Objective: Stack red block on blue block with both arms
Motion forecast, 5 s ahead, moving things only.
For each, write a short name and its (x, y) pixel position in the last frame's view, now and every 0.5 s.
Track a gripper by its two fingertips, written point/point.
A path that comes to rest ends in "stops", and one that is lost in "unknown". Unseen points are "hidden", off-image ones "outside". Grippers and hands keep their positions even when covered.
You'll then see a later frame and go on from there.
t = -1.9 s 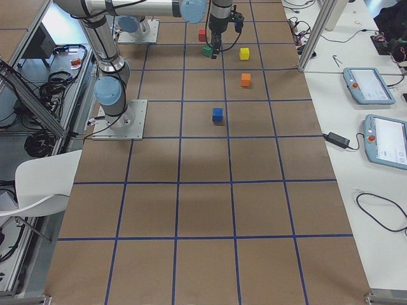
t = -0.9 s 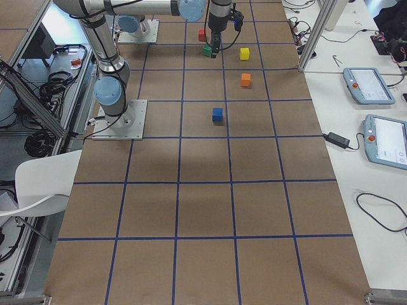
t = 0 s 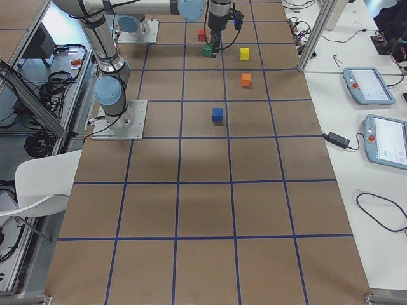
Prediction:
red block: (203, 36) (203, 36) (203, 36) (203, 36) (203, 36) (203, 36) (205, 37) (213, 42) (220, 47) (223, 53) (224, 59)
robot's left gripper: outside outside outside/(212, 1) (208, 13)/(207, 20) (202, 28)/(200, 35) (203, 32)/(201, 38) (207, 31)/(206, 35) (217, 27)/(217, 31) (223, 41)/(224, 46) (227, 56)/(228, 61) (225, 62)/(225, 68)

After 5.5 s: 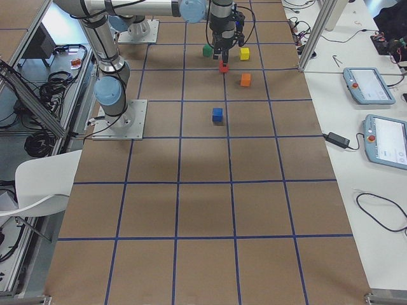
red block: (224, 66) (224, 66) (224, 66) (224, 66) (224, 66) (224, 66) (224, 66) (224, 66) (226, 67) (231, 70) (235, 74)
robot's left gripper: (225, 55)/(225, 63) (227, 19)/(228, 28) outside outside outside stops
robot's right gripper: (215, 46)/(216, 59) (214, 47)/(215, 60) (221, 47)/(223, 60) (230, 45)/(232, 57) (228, 47)/(231, 58) (223, 52)/(226, 62) (221, 57)/(223, 67) (221, 58)/(223, 68) (223, 59)/(224, 65) (232, 52)/(233, 59) (237, 63)/(237, 71)

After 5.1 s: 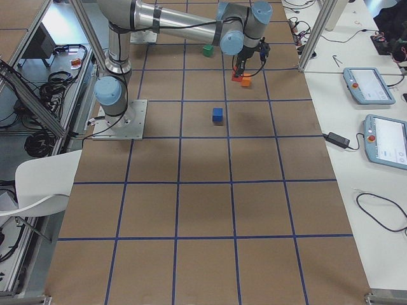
red block: (237, 75) (230, 93) (226, 105) (224, 106) (222, 106) stops
robot's right gripper: (237, 68)/(236, 76) (230, 90)/(229, 99) (225, 100)/(225, 108) (224, 102)/(224, 110) (220, 100)/(220, 108) (218, 102)/(218, 110) (219, 102)/(218, 110) (219, 100)/(218, 111) (222, 92)/(222, 106) (228, 67)/(228, 82) (226, 47)/(225, 60)

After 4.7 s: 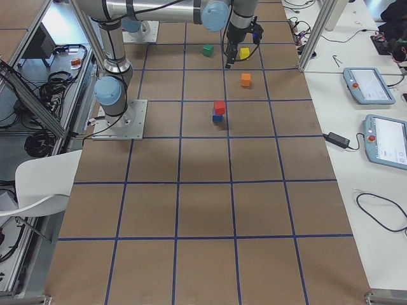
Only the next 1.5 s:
robot's right gripper: (228, 55)/(228, 68) (224, 44)/(224, 57) (214, 44)/(214, 57) (213, 44)/(213, 57)

